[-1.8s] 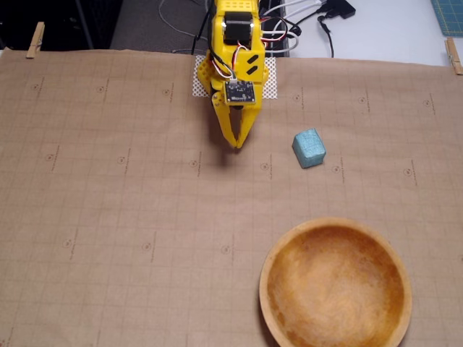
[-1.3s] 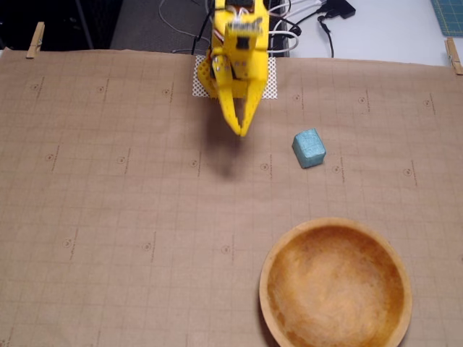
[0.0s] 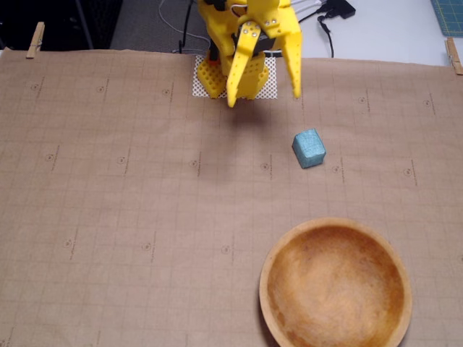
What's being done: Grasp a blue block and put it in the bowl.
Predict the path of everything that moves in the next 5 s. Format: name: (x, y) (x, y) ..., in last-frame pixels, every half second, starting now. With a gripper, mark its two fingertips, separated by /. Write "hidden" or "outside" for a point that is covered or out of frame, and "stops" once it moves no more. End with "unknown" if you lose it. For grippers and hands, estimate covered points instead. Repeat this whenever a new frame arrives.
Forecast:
blue block: (309, 148) (309, 148) (309, 148) (309, 148) (309, 148) (309, 148) (309, 148) (309, 148) (309, 148) (309, 148) (323, 144)
gripper: (296, 98)/(238, 116) (310, 127)/(258, 148) (319, 115)/(274, 141) (334, 100)/(289, 128) (330, 113)/(280, 135) (325, 127)/(277, 146) (323, 130)/(278, 150) (324, 134)/(279, 154) (326, 146)/(280, 165) (327, 148)/(283, 166) (335, 152)/(315, 161)

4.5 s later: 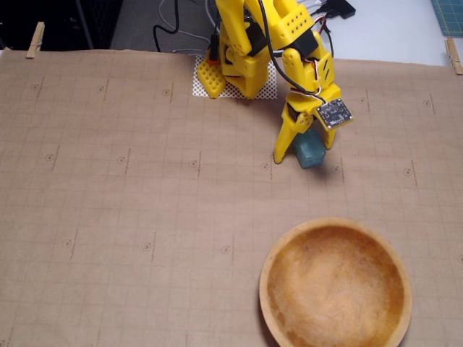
blue block: (309, 148) (323, 144) (325, 142) (334, 137) (337, 134) (316, 145) (311, 174) (332, 225) (346, 262) (347, 284) (343, 296)
gripper: (327, 148)/(283, 166) (335, 152)/(315, 161) (334, 152)/(320, 159) (339, 149)/(326, 156) (366, 138)/(352, 147) (331, 150)/(313, 157) (324, 188)/(305, 193) (346, 242)/(328, 248) (361, 282)/(344, 288) (359, 304)/(342, 310) (355, 313)/(338, 319)

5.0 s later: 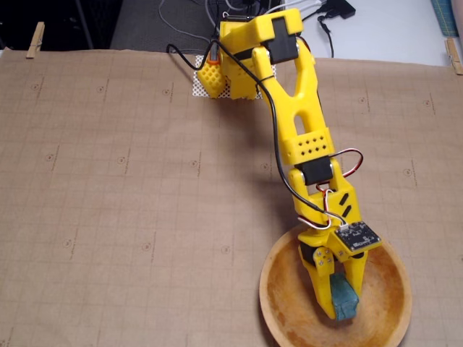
blue block: (343, 296) (331, 309) stops
gripper: (355, 313)/(338, 319) (354, 310)/(304, 328) (357, 299)/(293, 321) (347, 244)/(272, 264) (304, 185)/(222, 196) (279, 157)/(199, 163) (256, 140)/(228, 140) (252, 135)/(252, 135) (249, 140)/(249, 140) (239, 155)/(239, 155) (237, 164)/(237, 164)

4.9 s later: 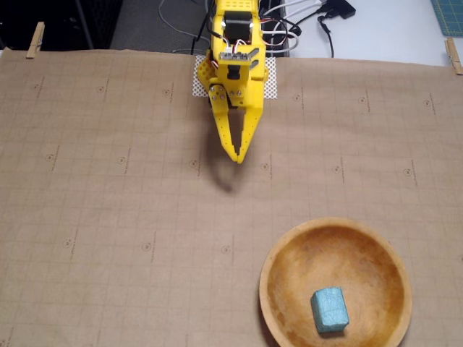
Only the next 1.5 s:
gripper: (237, 164)/(237, 164) (236, 159)/(236, 159) (235, 149)/(235, 149) (235, 149)/(235, 149)

